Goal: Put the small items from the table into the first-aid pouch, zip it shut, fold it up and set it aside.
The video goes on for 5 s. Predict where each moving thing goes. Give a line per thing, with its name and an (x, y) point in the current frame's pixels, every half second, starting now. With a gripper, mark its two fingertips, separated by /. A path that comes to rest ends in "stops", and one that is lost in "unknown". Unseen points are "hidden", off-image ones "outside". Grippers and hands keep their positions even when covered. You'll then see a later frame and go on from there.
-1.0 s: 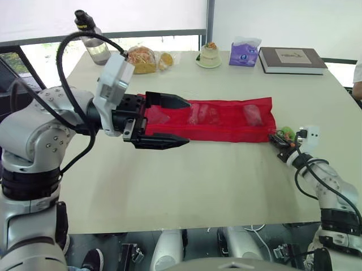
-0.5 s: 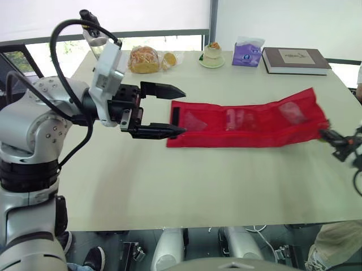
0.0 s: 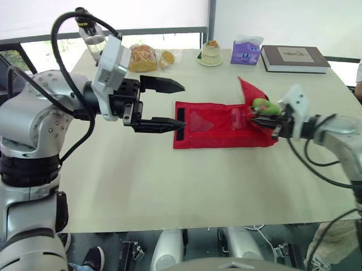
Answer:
red first-aid pouch: (226, 121) (223, 122) (224, 123) (227, 125) (228, 125) (207, 138) (184, 146) (187, 143) (204, 142) (215, 145) (221, 147)
left gripper: (186, 89)/(187, 124) (172, 103)/(182, 125) (175, 118)/(182, 126) (195, 125)/(197, 127) (199, 130)/(200, 132) (171, 141)/(172, 143) (148, 144)/(149, 146) (164, 136)/(165, 138) (203, 136)/(204, 139) (219, 142)/(220, 144) (227, 147)/(228, 149)
right gripper: (252, 117)/(251, 120) (265, 114)/(257, 130) (276, 108)/(267, 130) (276, 101)/(267, 126) (268, 97)/(260, 124) (262, 98)/(255, 125) (236, 118)/(233, 132) (215, 140)/(214, 144) (207, 146)/(206, 148) (232, 136)/(231, 139) (257, 132)/(255, 139)

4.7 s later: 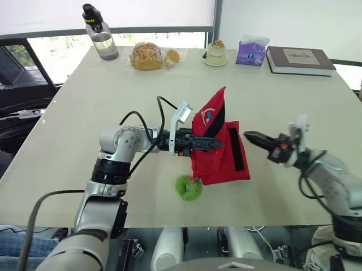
red first-aid pouch: (219, 146) (222, 147) (225, 149) (229, 150) (231, 150) (233, 152) (233, 152) (234, 151) (231, 151) stops
left gripper: (223, 143)/(223, 146) (230, 149)/(231, 152) (237, 155)/(238, 157) (245, 156)/(245, 158) (252, 149)/(252, 151) (254, 164)/(253, 166) (264, 144)/(264, 146) (250, 124)/(250, 127) (231, 114)/(230, 116) (208, 112)/(209, 125) (183, 113)/(187, 138)
right gripper: (244, 132)/(244, 134) (265, 133)/(262, 143) (286, 133)/(280, 151) (302, 135)/(295, 159) (302, 137)/(294, 161) (302, 137)/(293, 161) (300, 136)/(291, 161) (298, 136)/(287, 159) (295, 137)/(285, 160) (278, 146)/(271, 162) (256, 157)/(253, 166)

